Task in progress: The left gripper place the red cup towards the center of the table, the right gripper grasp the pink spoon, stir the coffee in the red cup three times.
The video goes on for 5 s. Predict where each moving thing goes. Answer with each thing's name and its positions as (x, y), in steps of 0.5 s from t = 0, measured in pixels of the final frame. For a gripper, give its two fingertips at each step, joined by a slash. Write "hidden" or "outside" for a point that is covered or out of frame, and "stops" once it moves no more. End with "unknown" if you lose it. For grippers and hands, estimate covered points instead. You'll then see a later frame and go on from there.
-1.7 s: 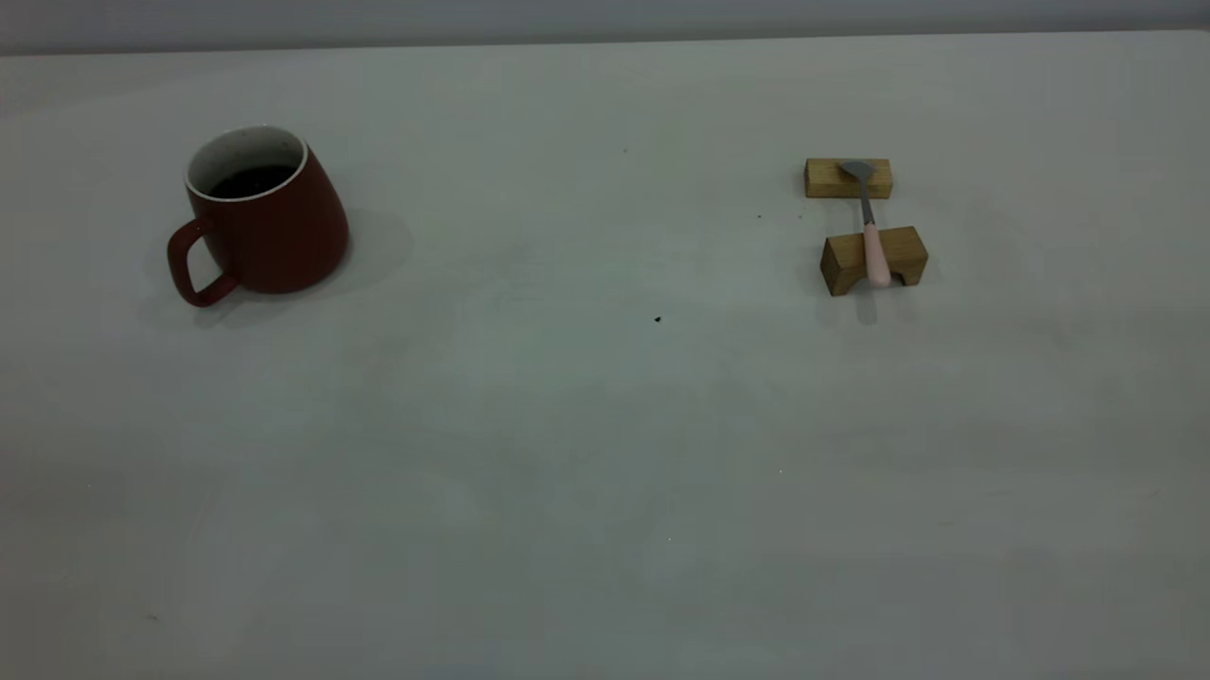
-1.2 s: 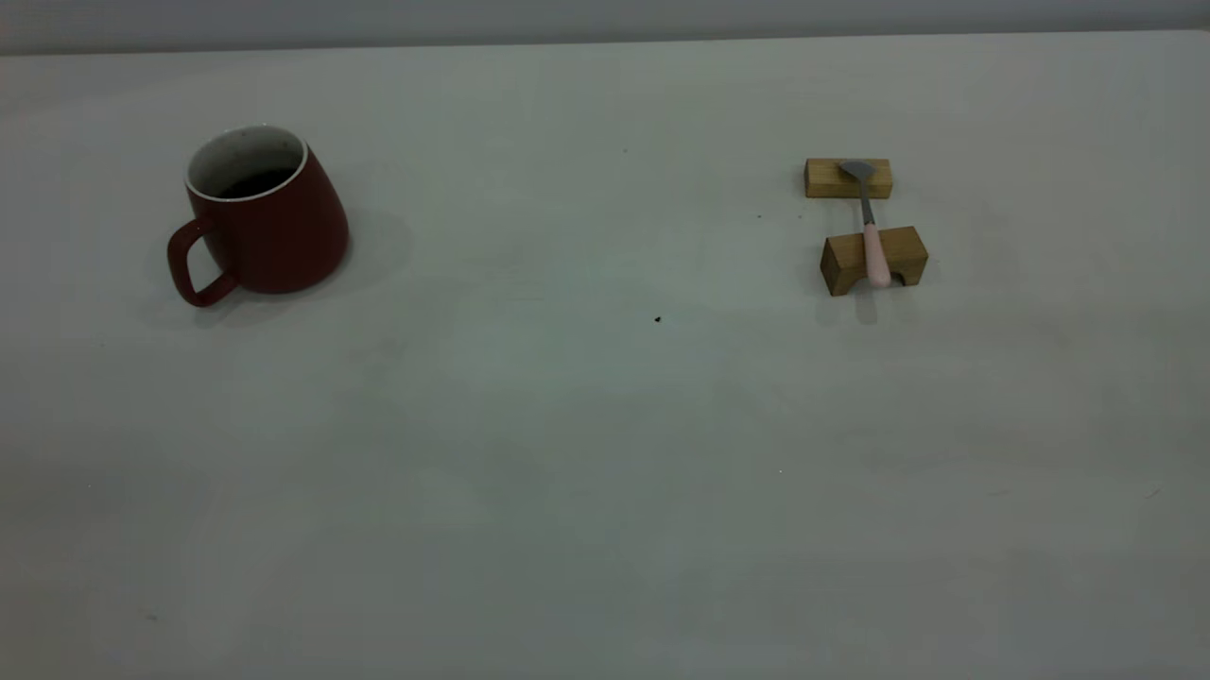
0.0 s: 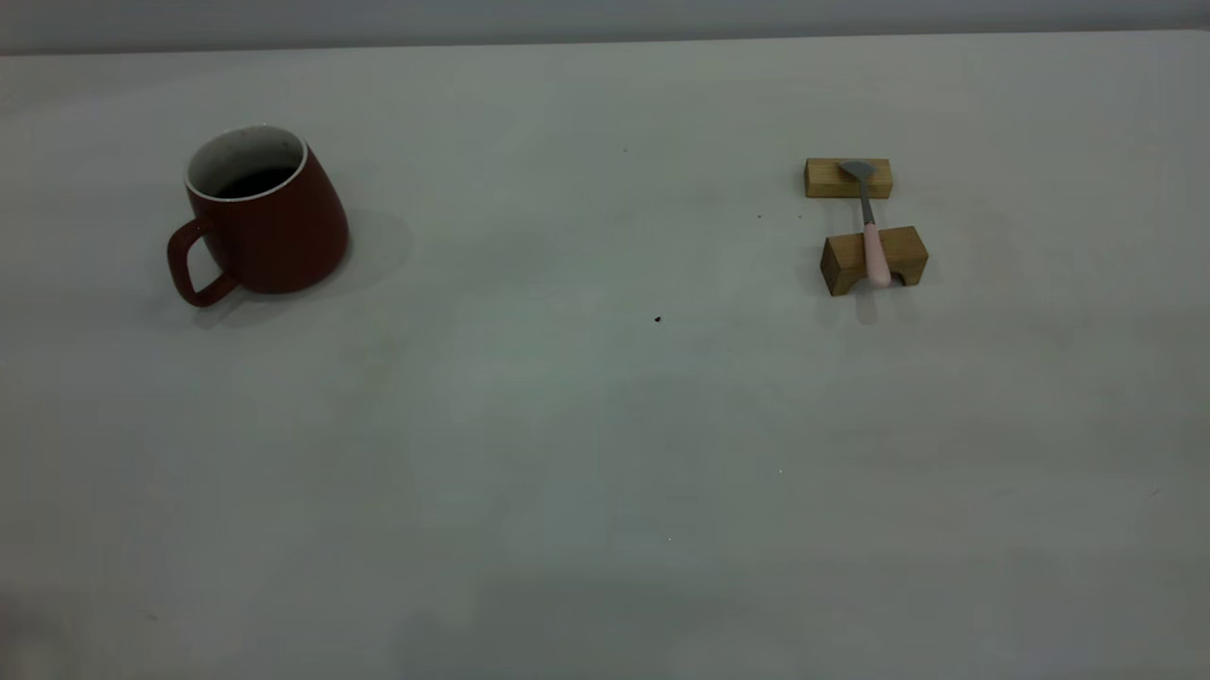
red cup: (263, 213) (263, 213) (263, 213) (263, 213) (265, 213) (287, 209) (394, 217) (478, 226) (529, 223) stops
robot's left gripper: outside outside (58, 139)/(150, 163) (146, 213)/(218, 240) (184, 236)/(218, 251) (219, 243)/(239, 253) (329, 251)/(349, 262) (415, 256)/(434, 270) (466, 252)/(485, 268) (417, 215)/(474, 263) outside

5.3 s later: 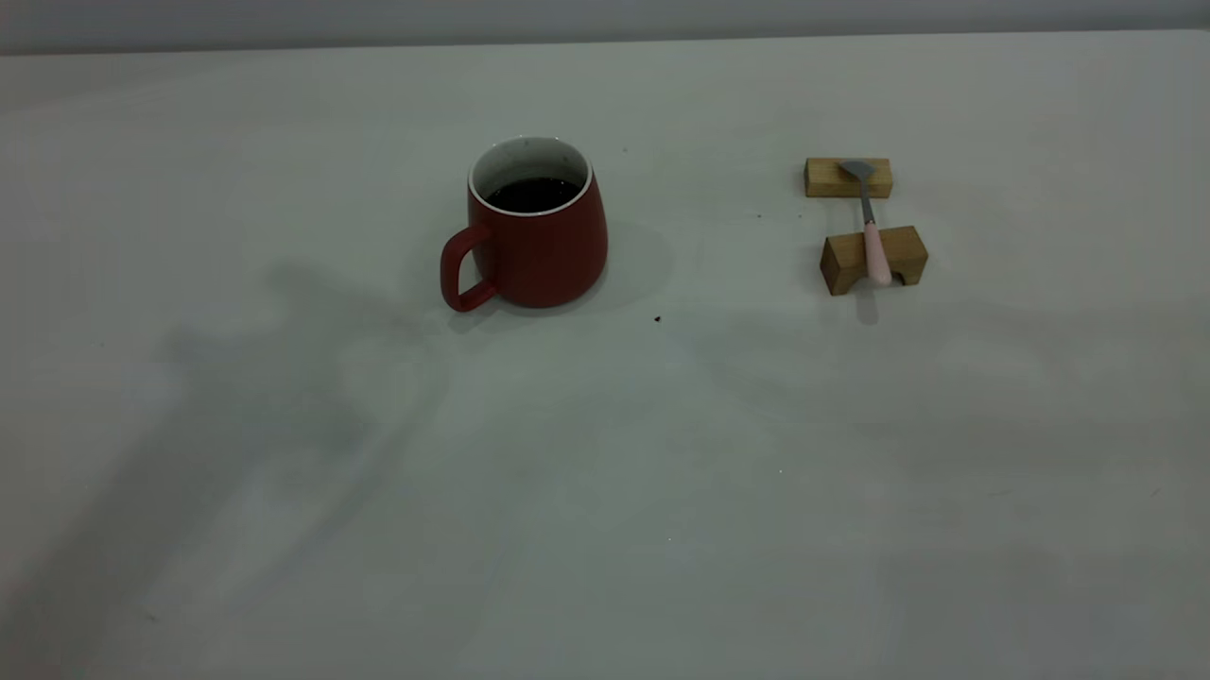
robot's right gripper: outside outside outside outside outside outside (1004, 93)/(1119, 82) (878, 216)/(971, 201) (837, 256)/(927, 243) (833, 286)/(916, 276) (914, 253)/(932, 249)

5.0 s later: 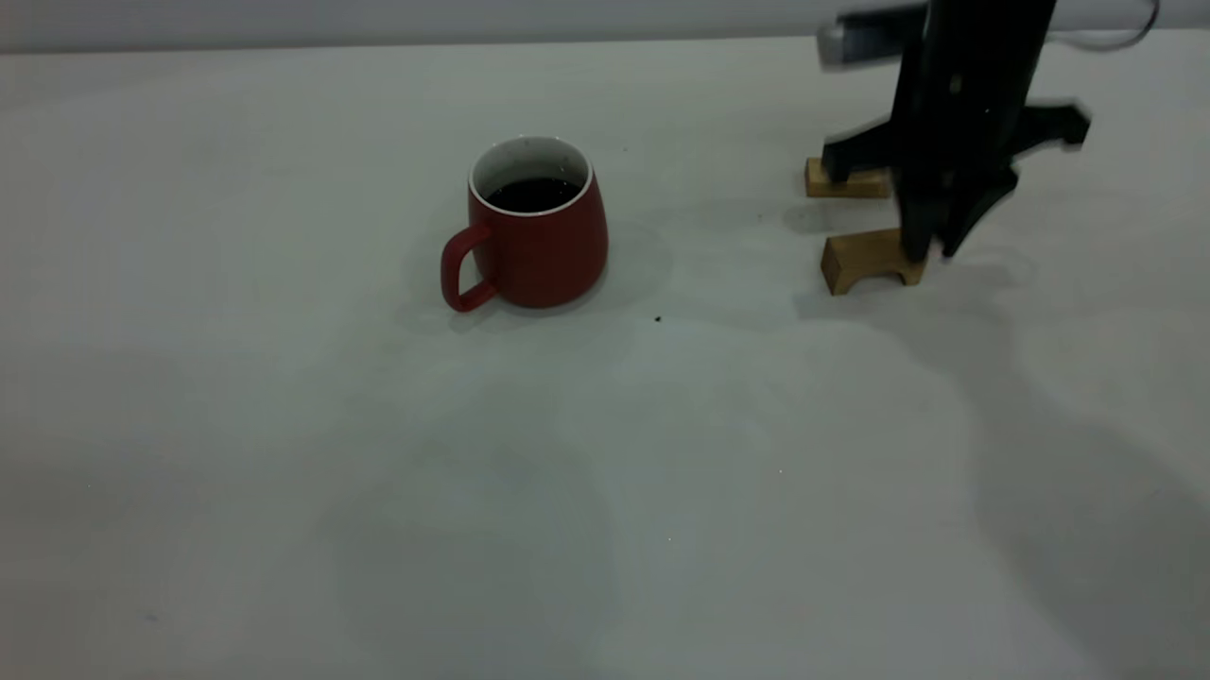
pink-handled spoon: hidden hidden (558, 4) (510, 96) (512, 130) (511, 141) (509, 150) (516, 125) (494, 139) (492, 166) (508, 191)
robot's right gripper: (914, 253)/(932, 249) outside outside (450, 5)/(446, 21) (459, 55)/(456, 71) (470, 54)/(465, 68) (502, 68)/(499, 81) (464, 43)/(463, 60) (467, 77)/(464, 90) (469, 94)/(467, 109) (474, 76)/(478, 125)

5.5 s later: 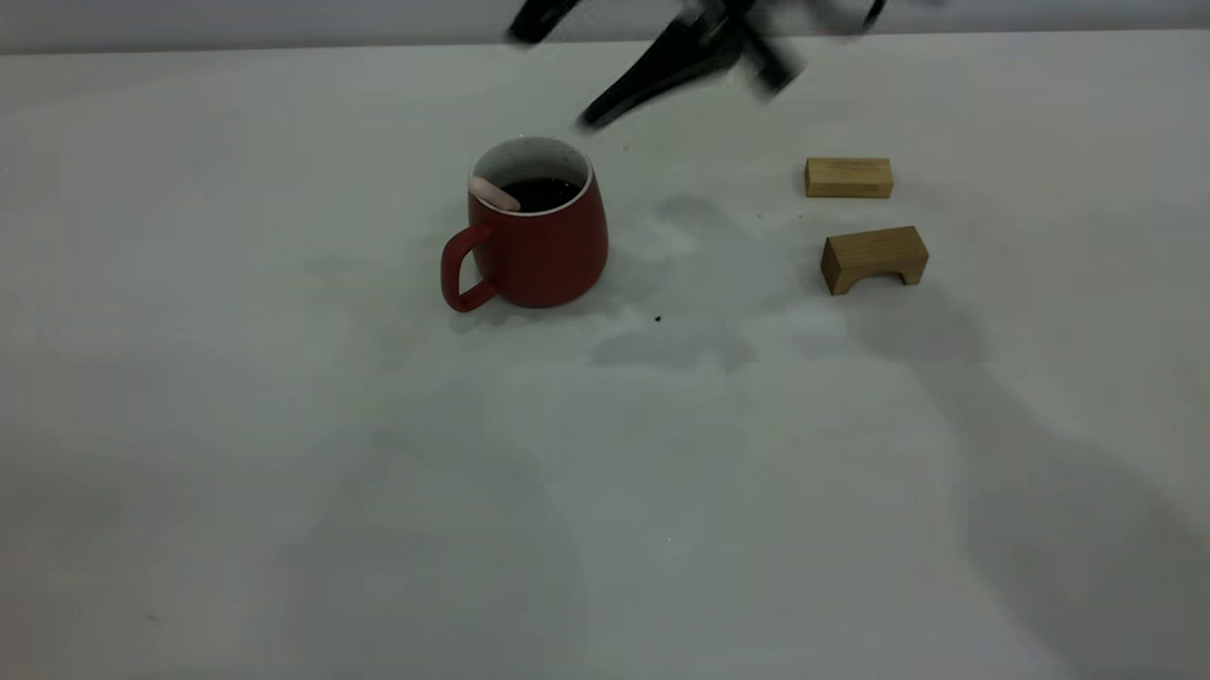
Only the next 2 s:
robot's right gripper: (527, 28)/(594, 111) outside outside outside outside

